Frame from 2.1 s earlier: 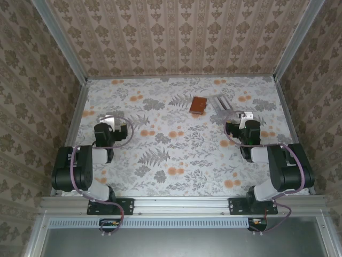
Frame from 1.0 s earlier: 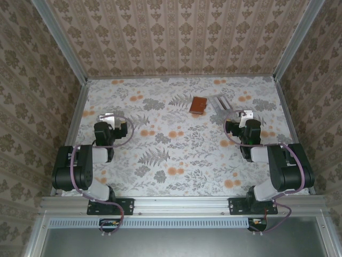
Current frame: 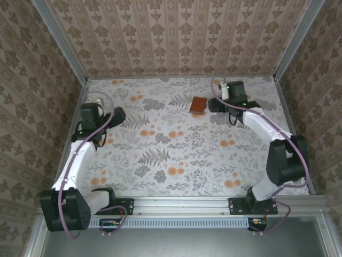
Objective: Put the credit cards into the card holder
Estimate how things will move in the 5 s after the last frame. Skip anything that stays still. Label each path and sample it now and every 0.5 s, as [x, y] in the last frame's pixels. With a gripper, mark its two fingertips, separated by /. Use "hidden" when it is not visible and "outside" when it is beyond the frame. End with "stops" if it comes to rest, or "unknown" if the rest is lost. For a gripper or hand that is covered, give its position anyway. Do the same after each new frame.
clear plastic card stand: [221, 105] [221, 105] [221, 105] [221, 106] [221, 116] [219, 125] stops
robot's left gripper: [104, 119]/[121, 112] [121, 127]/[139, 124] [122, 128]/[139, 125] [126, 125]/[143, 122] [125, 126]/[143, 124] [127, 129]/[144, 127] [126, 131]/[144, 128] [127, 132]/[145, 130] stops
robot's right gripper: [212, 103]/[227, 101] [208, 108]/[219, 105] [212, 112]/[217, 110] [218, 110]/[218, 109] [218, 122]/[218, 121] [209, 122]/[218, 120] [215, 122]/[225, 120] [214, 123]/[224, 120] [203, 103]/[214, 102] [203, 104]/[213, 107] [199, 106]/[202, 108]

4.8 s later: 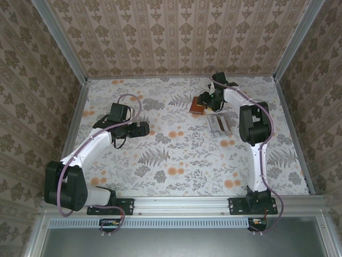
brown leather card holder: [198, 105] [192, 103] [175, 132] [167, 150] [171, 152] [173, 153] [174, 153] [173, 152] [172, 152] [173, 151] [175, 151]
robot's left gripper: [129, 132]/[146, 130] [131, 133]/[148, 130] [133, 131]/[145, 123] [140, 141]/[151, 133] [149, 148]/[159, 144] [161, 152]/[168, 150] [167, 157]/[170, 156] [164, 155]/[169, 153] [165, 155]/[166, 155] [166, 151]/[166, 151] [167, 149]/[167, 149]
robot's right gripper: [198, 104]/[206, 108] [197, 103]/[198, 104] [182, 119]/[182, 119] [176, 149]/[175, 146] [180, 144]/[187, 133] [183, 152]/[189, 153] [179, 152]/[185, 154] [176, 150]/[181, 152] [175, 150]/[180, 151] [177, 147]/[183, 147] [174, 149]/[181, 149]

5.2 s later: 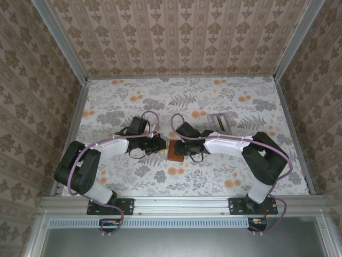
brown leather card holder: [176, 150] [176, 150] [176, 150] [177, 149] [176, 149] [175, 149] [173, 149] [168, 150] stops
robot's left gripper: [167, 148]/[168, 148] [163, 152]/[168, 150] [169, 154]/[173, 152] [170, 152]/[170, 152] [170, 151]/[170, 150] [168, 149]/[168, 149] [166, 152]/[166, 151] [162, 153]/[167, 150] [160, 153]/[166, 150] [159, 150]/[166, 146] [158, 149]/[166, 144]
robot's right gripper: [177, 150]/[184, 150] [180, 150]/[184, 149] [181, 148]/[187, 148] [180, 148]/[186, 148] [175, 148]/[181, 148] [179, 146]/[179, 146] [186, 147]/[186, 147] [177, 144]/[177, 144] [169, 142]/[169, 142] stops

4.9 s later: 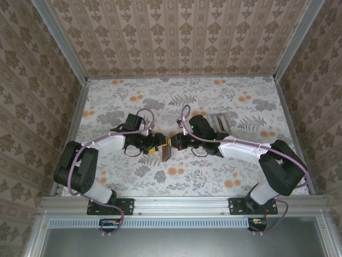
robot's left gripper: [158, 149]/[166, 144] [157, 150]/[166, 145] [157, 149]/[166, 145] [159, 147]/[164, 145] [154, 152]/[160, 150] [153, 156]/[158, 154] [157, 154]/[158, 153] [158, 153]/[159, 153] [160, 151]/[160, 151] [160, 151]/[161, 151] [156, 154]/[163, 150]
robot's right gripper: [169, 141]/[169, 141] [170, 142]/[170, 142] [171, 140]/[171, 140] [176, 140]/[176, 140] [186, 142]/[187, 142] [196, 149]/[205, 149] [174, 156]/[184, 155] [159, 156]/[172, 153] [164, 157]/[175, 155] [168, 154]/[177, 153] [172, 151]/[175, 151]

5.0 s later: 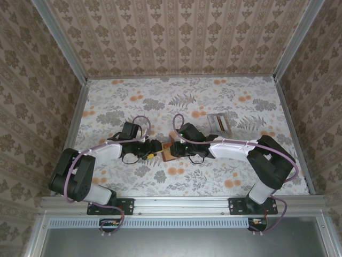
robot's left gripper: [156, 154]/[163, 150] [157, 153]/[165, 150] [157, 152]/[164, 149] [162, 149]/[163, 148] [164, 148]/[165, 148] [165, 148]/[165, 148] [165, 148]/[166, 148] [166, 147]/[167, 147] [158, 147]/[164, 144] [157, 147]/[162, 143] [156, 147]/[162, 142]
robot's right gripper: [172, 151]/[176, 151] [175, 148]/[177, 148] [176, 151]/[178, 152] [175, 149]/[178, 150] [174, 148]/[179, 150] [177, 148]/[182, 150] [178, 148]/[181, 149] [177, 148]/[181, 149] stops

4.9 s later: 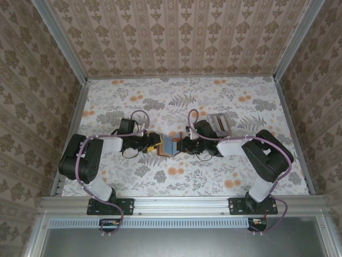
robot's left gripper: [156, 147]/[162, 142] [156, 147]/[163, 143] [156, 148]/[161, 145] [156, 148]/[162, 146] [156, 148]/[163, 147] [155, 147]/[163, 147] [161, 145]/[170, 146] [166, 143]/[175, 144] [169, 145]/[178, 146] stops
robot's right gripper: [175, 148]/[178, 149] [176, 149]/[183, 151] [187, 146]/[195, 149] [194, 145]/[201, 147] [211, 125]/[222, 124] [216, 127]/[228, 124] [216, 125]/[227, 122] [221, 121]/[230, 119] [223, 119]/[232, 117] [225, 117]/[228, 117] [226, 116]/[226, 116]

